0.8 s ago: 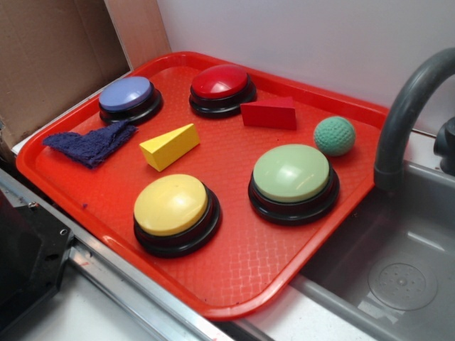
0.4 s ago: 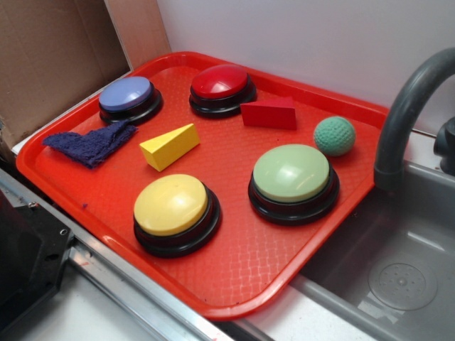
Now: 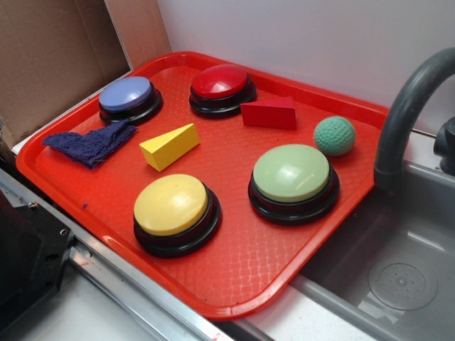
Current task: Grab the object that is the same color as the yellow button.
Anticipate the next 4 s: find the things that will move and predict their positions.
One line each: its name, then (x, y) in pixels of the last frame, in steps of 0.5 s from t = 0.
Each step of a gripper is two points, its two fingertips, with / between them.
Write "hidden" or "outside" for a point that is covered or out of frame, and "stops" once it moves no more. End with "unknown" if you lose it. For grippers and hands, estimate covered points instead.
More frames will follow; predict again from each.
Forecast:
yellow wedge block: (169, 146) (169, 146) (169, 146) (169, 146) (169, 146) (169, 146) (168, 146) (151, 123) (122, 85)
robot's right gripper: outside (59, 3)/(82, 20) (94, 45)/(119, 65) (141, 88)/(165, 116) (137, 115)/(161, 141) (156, 120)/(181, 146) (159, 123)/(183, 149) (160, 147)/(179, 166) (140, 116)/(154, 128)

